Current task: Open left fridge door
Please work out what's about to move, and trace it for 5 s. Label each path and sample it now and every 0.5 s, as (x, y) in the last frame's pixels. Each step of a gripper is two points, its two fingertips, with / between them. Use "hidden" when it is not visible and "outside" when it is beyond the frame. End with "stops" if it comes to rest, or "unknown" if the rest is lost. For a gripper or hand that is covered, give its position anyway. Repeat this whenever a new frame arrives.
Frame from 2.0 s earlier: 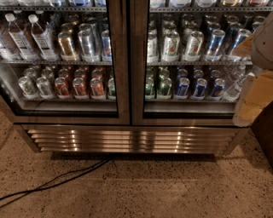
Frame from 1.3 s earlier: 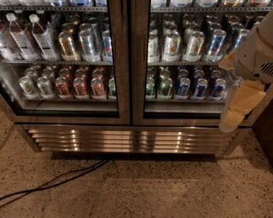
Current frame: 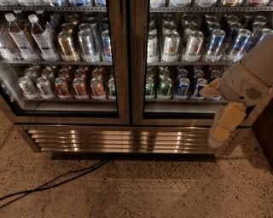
robot gripper with yellow fingers: (201, 92)/(213, 145) (197, 87)/(217, 143) (193, 87)/(214, 143) (165, 97)/(189, 157) (158, 100)/(178, 163) (164, 100)/(176, 164) (176, 97)/(175, 165) (170, 95)/(174, 165) (158, 85)/(176, 166) (152, 78)/(174, 167) (154, 75)/(164, 162)

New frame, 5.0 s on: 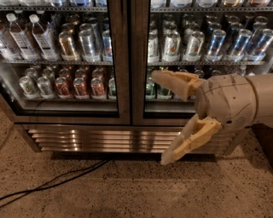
steel-framed glass fridge door: (64, 57) (64, 57) (64, 57) (64, 57) (64, 57) (64, 57) (64, 57) (64, 57) (77, 60) (67, 68) (63, 76)
robot gripper with yellow fingers: (154, 75)/(164, 162) (146, 63)/(152, 132) (136, 54)/(141, 112) (138, 53)/(138, 111) (140, 52)/(135, 109) (139, 46)/(129, 100) (132, 32)/(116, 75) (132, 31)/(114, 75) stops

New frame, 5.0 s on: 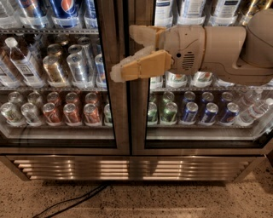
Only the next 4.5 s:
steel-framed glass fridge door: (63, 76) (77, 71) (81, 69) (81, 69) (81, 70) (64, 77) (48, 85) (47, 87) (76, 78) (75, 81)
robot gripper with yellow fingers: (131, 31)/(113, 75) (152, 29)/(118, 71) (160, 28)/(113, 64) (159, 27)/(115, 52) (156, 28)/(122, 44) (141, 33)/(119, 45) (127, 38)/(116, 45) (117, 42)/(115, 46) stops

